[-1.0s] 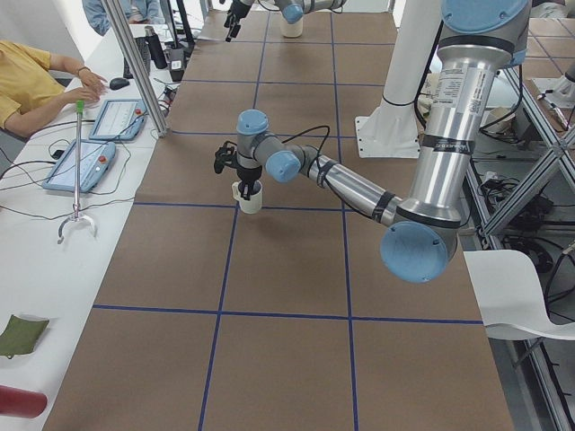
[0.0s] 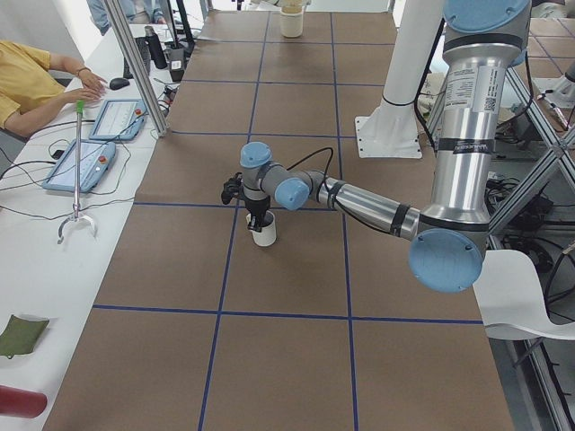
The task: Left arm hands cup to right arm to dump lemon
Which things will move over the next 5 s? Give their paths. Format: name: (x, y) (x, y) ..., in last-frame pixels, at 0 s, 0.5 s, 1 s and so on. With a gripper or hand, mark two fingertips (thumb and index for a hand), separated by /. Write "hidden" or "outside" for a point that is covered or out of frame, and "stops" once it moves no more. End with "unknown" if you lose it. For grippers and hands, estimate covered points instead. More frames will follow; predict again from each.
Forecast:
human hand on the left: (93, 92)/(101, 96) (93, 91)/(101, 96) (93, 91)/(101, 95) (78, 78)/(85, 81) (45, 51)/(50, 50) (24, 36)/(28, 35) (33, 60)/(40, 63) (56, 102)/(67, 111) (59, 100)/(68, 109) (62, 98)/(70, 106) (63, 97)/(70, 105)
human hand on the right: (91, 89)/(103, 92) (91, 89)/(103, 92) (91, 88)/(102, 92) (88, 87)/(98, 91) (82, 86)/(90, 89) stops
robot's left gripper: (259, 230)/(259, 229) (254, 236)/(260, 222) (237, 250)/(248, 227) (241, 303)/(254, 274) (248, 318)/(259, 288) (247, 310)/(258, 280) (251, 309)/(261, 278) (258, 315)/(268, 284) stops
robot's right gripper: (239, 9)/(234, 2) (250, 12)/(245, 4) (258, 18)/(255, 10) (266, 20)/(264, 12) (268, 14)/(267, 6) (273, 12)/(273, 4) (276, 12)/(275, 4) stops

